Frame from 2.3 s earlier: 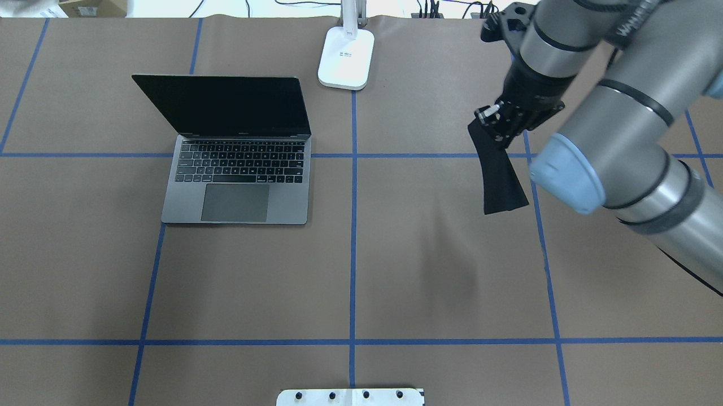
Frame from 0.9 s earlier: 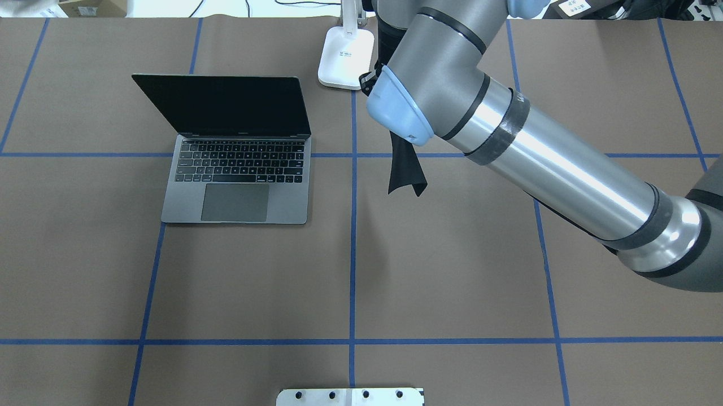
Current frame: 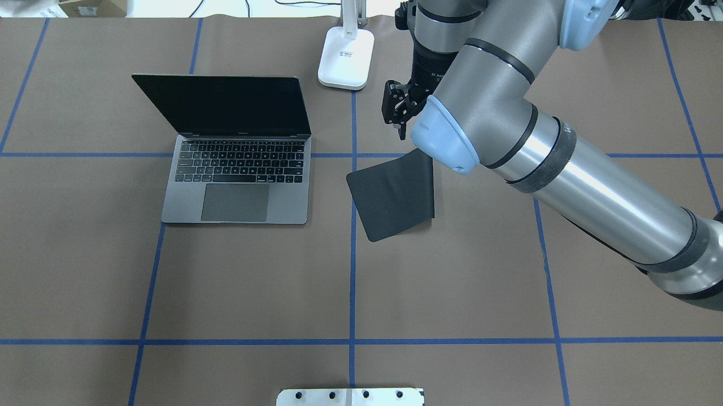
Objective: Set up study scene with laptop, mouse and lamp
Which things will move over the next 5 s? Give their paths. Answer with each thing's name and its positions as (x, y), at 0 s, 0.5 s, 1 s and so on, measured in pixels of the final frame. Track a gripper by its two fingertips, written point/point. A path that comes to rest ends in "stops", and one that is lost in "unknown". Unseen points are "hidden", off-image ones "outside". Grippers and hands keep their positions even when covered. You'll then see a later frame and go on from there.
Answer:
robot's right gripper: (404, 137)/(455, 129) (407, 131)/(458, 121) (409, 139)/(459, 127) (445, 159)/(490, 141) (481, 162)/(526, 142) stops

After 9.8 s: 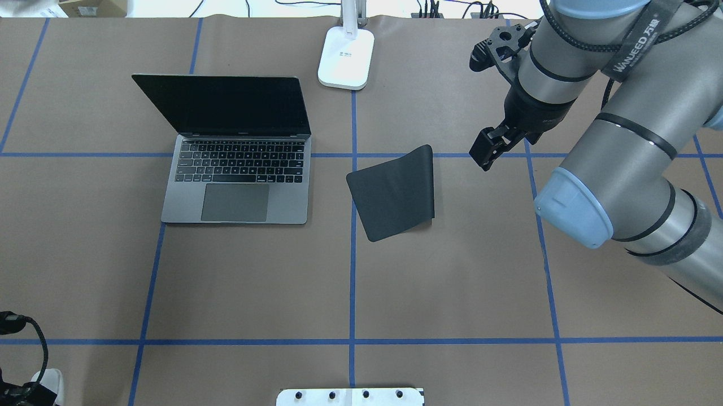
white computer mouse: (47, 396) (89, 355) (128, 309) (181, 265) (227, 227) (280, 200) (332, 178) (367, 175) (375, 175) (382, 183) (386, 190)
robot's left gripper: outside (65, 371)/(92, 370) (113, 317)/(140, 316) (166, 273)/(195, 271) (212, 230)/(242, 229) (266, 201)/(297, 200) (318, 178)/(350, 176) (352, 177)/(383, 175) (360, 176)/(389, 172) (368, 185)/(396, 180) (371, 193)/(398, 188)
robot's right gripper: (484, 167)/(526, 142) (489, 161)/(532, 137) (493, 159)/(536, 136) (497, 157)/(541, 135) (506, 153)/(549, 131) (557, 114)/(600, 94) (626, 81)/(669, 67) (651, 79)/(694, 67) stops

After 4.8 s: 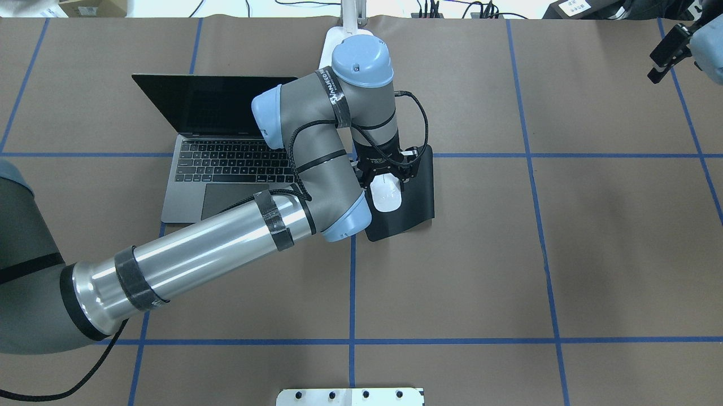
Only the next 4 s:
robot's left gripper: (370, 191)/(398, 186) (369, 195)/(402, 189) (366, 192)/(408, 185) (295, 176)/(343, 174) (114, 119)/(165, 133) outside outside outside outside
robot's right gripper: (653, 81)/(696, 68) (654, 81)/(696, 69) (654, 78)/(697, 65) (718, 102)/outside outside outside outside outside outside

